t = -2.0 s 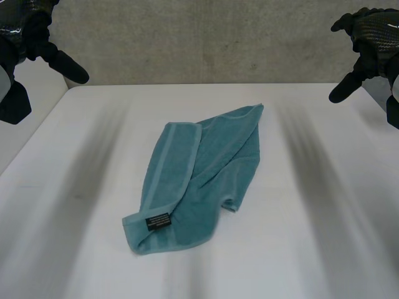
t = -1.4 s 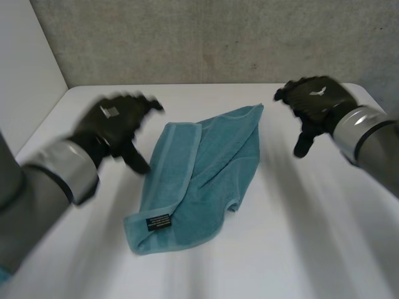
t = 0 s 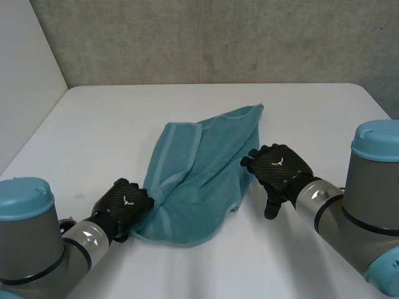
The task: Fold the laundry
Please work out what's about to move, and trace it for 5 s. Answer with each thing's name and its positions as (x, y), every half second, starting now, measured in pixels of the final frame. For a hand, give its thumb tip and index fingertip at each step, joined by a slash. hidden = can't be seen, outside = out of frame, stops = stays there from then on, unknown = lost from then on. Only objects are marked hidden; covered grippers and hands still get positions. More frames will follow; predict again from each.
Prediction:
teal towel: (198, 176) (203, 163) (193, 142) (176, 118) (165, 112) (188, 138) (203, 167) (203, 165) (195, 142) (211, 147) (191, 18)
left robot hand: (135, 226)/(152, 202) (122, 168)/(133, 140) (97, 78)/(104, 57) (103, 34)/(107, 11) (87, 35)/(90, 12) (77, 77)/(80, 59) (82, 126)/(84, 111) (79, 127)/(80, 113) (38, 77)/(38, 57) (59, 122)/(63, 108) outside
right robot hand: (269, 216)/(243, 163) (266, 214)/(250, 162) (262, 217)/(256, 180) (218, 206)/(215, 161) (253, 146)/(251, 134) (314, 97)/(307, 79) (317, 154)/(310, 120) (329, 152)/(323, 135) outside (382, 126)/(370, 115) outside

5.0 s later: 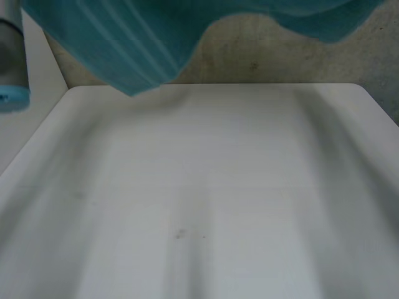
teal towel: (190, 12) (213, 134) (227, 169) (221, 117) (211, 37) (214, 120) (228, 180) (236, 178) (241, 169) stops
left robot hand: outside (86, 131)/(88, 118) (54, 173)/(61, 156) (57, 76)/(63, 59) (55, 47)/(56, 28) (88, 143)/(94, 124) (70, 186)/(83, 164) (96, 162)/(109, 135) (122, 137)/(134, 102) (112, 143)/(128, 94) (116, 151)/(127, 98)
right robot hand: outside (349, 137)/(339, 121) (397, 182)/(378, 164) (389, 70)/(380, 55) (377, 47)/(372, 30) (353, 135)/(345, 116) (389, 183)/(370, 163) (372, 163)/(358, 143) (350, 140)/(342, 120) outside (389, 172)/(381, 129)

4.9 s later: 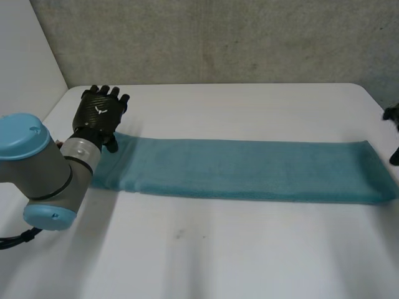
teal towel: (241, 169) (241, 169) (269, 172) (282, 173) (246, 174) (235, 174) (232, 174) (229, 174) (225, 174) (217, 174) (211, 174)
left robot hand: (114, 149)/(126, 97) (120, 156)/(129, 99) (119, 158)/(128, 102) (116, 150)/(123, 93) (113, 147)/(121, 88) (127, 156)/(136, 106) (146, 167)/(156, 129) (164, 178)/(176, 151) (148, 188)/(161, 161) (131, 176)/(143, 131) (132, 161)/(139, 102)
right robot hand: (392, 162)/(385, 116) (380, 204)/(368, 169) outside (352, 113)/(340, 87) (206, 171)/(191, 152) (206, 194)/(191, 167) (251, 204)/(237, 165) (295, 214)/(284, 164) (299, 200)/(291, 174) (232, 192)/(220, 170) (188, 194)/(167, 165)

